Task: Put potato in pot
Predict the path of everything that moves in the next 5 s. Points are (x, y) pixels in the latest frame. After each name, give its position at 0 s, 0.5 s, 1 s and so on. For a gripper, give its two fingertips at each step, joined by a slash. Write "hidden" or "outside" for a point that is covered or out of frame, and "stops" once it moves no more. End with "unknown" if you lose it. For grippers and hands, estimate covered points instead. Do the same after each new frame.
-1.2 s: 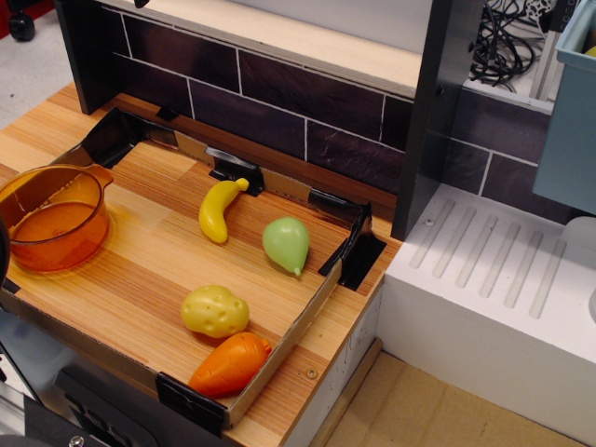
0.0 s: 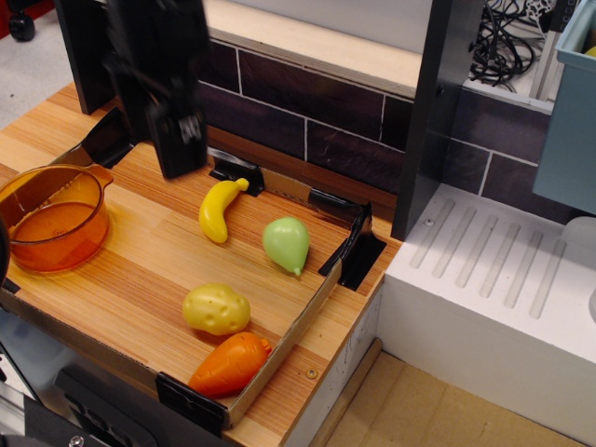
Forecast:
yellow toy potato: (216, 310) (216, 310) (216, 310) (215, 307) (215, 302) (207, 275) (142, 200) (56, 171) (61, 224) (58, 229) (58, 230)
black robot gripper: (185, 172)/(145, 136) (197, 261)/(180, 209) (199, 294)/(192, 239) (208, 316)/(203, 266) (216, 328)/(210, 283) (209, 307)/(199, 263) (148, 230)/(132, 191) (67, 199)/(45, 166) (57, 197)/(6, 173) (80, 183)/(37, 148) (114, 122)/(66, 88)

